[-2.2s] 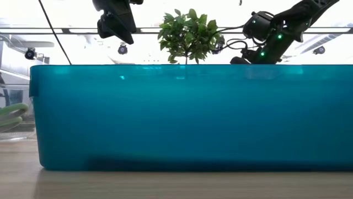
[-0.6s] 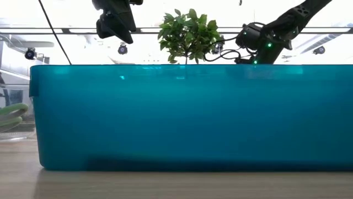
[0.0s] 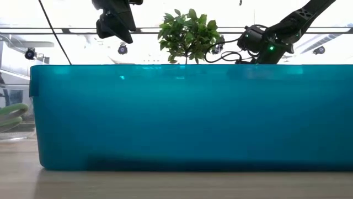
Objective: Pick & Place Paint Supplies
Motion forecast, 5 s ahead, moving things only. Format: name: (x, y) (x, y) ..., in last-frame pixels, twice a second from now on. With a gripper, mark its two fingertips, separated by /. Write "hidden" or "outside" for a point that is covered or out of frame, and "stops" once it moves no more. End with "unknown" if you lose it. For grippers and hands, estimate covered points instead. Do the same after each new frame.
robot's left gripper: (134, 37)/(137, 25) (134, 37)/(137, 25) (133, 37)/(137, 24) (131, 34)/(135, 19) (132, 30)/(134, 15) (135, 28)/(137, 12) stops
robot's right gripper: (236, 101)/(240, 101) (232, 94)/(240, 96) (236, 68)/(244, 74) (264, 33)/(268, 50) outside/(340, 29) outside/(322, 69) outside/(318, 108) outside/(320, 117) outside/(315, 123) outside/(321, 130) outside/(318, 138)

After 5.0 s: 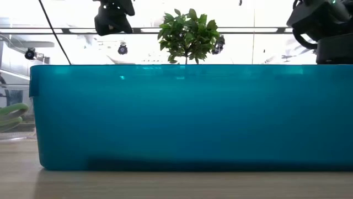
robot's left gripper: (134, 26)/(136, 9) (134, 26)/(136, 9) (136, 25)/(138, 8) outside outside outside outside outside outside outside outside
robot's right gripper: outside/(318, 138) outside/(334, 139) (335, 106)/(320, 106) (264, 9)/(259, 15) outside/(231, 2) outside/(213, 2) outside/(212, 1) outside outside outside outside

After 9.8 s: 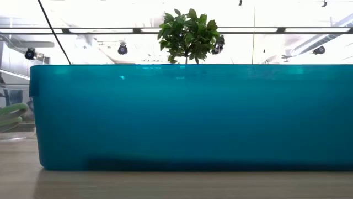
red paint tube: hidden hidden hidden hidden hidden hidden hidden (233, 23) (234, 57) hidden hidden
robot's left gripper: outside outside outside outside outside outside (130, 4)/outside (107, 35)/(107, 22) (86, 44)/(85, 32) (82, 43)/(81, 30) (85, 41)/(86, 28)
robot's right gripper: outside outside outside outside outside outside outside (238, 10)/(239, 14) (239, 54)/(238, 56) (233, 73)/(231, 73) (229, 81)/(228, 82)

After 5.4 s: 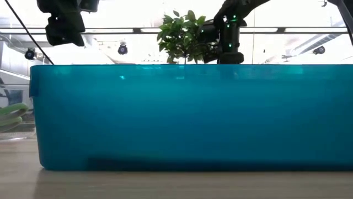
robot's left gripper: (86, 40)/(87, 26) (87, 40)/(88, 26) (88, 39)/(89, 25) (90, 38)/(91, 23) (90, 37)/(91, 23) stops
robot's right gripper: (226, 89)/(225, 89) (227, 92)/(227, 92) (227, 96)/(227, 96) (228, 100)/(228, 100) (228, 102)/(228, 102) (230, 104)/(229, 104) (229, 103)/(228, 103) (225, 93)/(225, 93) (228, 62)/(230, 64) (236, 47)/(242, 54) (229, 76)/(238, 87)

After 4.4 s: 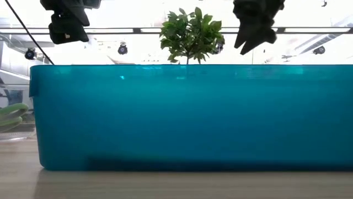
blue paint bottle with white cap: hidden hidden hidden hidden hidden hidden hidden hidden (204, 36) (187, 15) (185, 6)
robot's left gripper: (91, 35)/(92, 20) (91, 35)/(92, 20) (93, 36)/(94, 21) (96, 33)/(97, 18) (96, 32)/(98, 16) (97, 32)/(98, 16) (97, 32)/(98, 16) (126, 7)/outside (172, 7)/outside (183, 5)/outside (181, 7)/outside
robot's right gripper: (236, 48)/(241, 54) (229, 70)/(237, 80) (241, 95)/(251, 103) (236, 101)/(245, 108) (228, 124)/(238, 127) (229, 130)/(240, 132) (231, 120)/(236, 122) (239, 63)/(241, 69) (222, 30)/(223, 39) (207, 13)/(207, 22) outside/(207, 9)

